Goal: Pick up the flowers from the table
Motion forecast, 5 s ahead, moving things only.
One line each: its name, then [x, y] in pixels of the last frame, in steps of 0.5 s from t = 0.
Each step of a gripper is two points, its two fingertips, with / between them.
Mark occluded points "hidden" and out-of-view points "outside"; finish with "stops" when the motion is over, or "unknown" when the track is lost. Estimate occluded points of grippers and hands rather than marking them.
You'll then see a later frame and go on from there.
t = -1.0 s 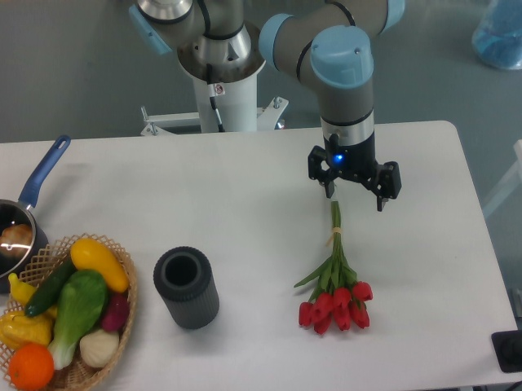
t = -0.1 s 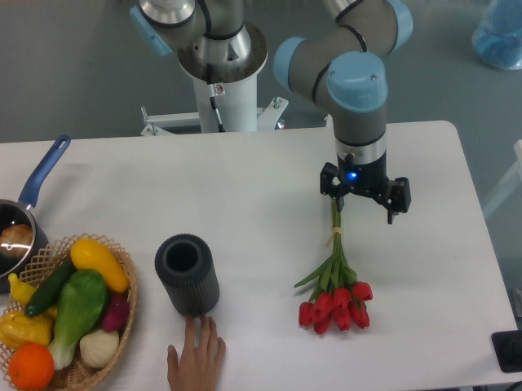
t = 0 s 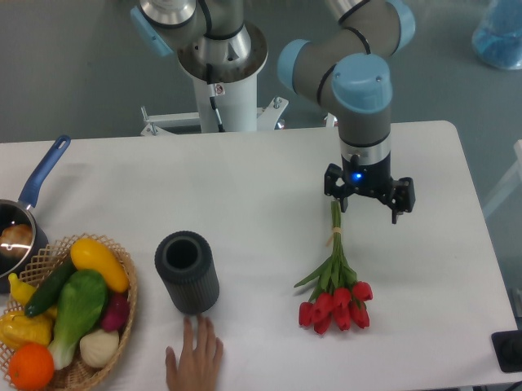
gripper: [392, 221]/[346, 211] [401, 218]/[353, 211] [400, 225]/[354, 220] [388, 236]/[344, 229] [375, 247]/[333, 236] [360, 246]/[320, 233] [358, 247]/[318, 234] [354, 247]/[321, 237] [351, 249]/[321, 240] [346, 249]/[326, 244] [344, 250]/[331, 246]

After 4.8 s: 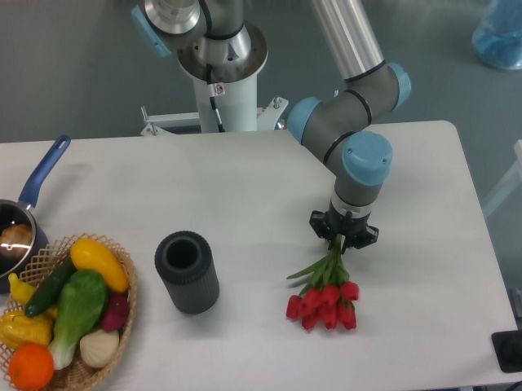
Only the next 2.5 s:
red tulip bouquet: [329, 274] [331, 276] [337, 280] [344, 283] [349, 290] [354, 296]
gripper: [344, 249]/[329, 245] [346, 251]/[334, 248] [353, 253]/[341, 250] [360, 254]/[348, 251] [362, 262]/[349, 259] [368, 268]/[354, 265]

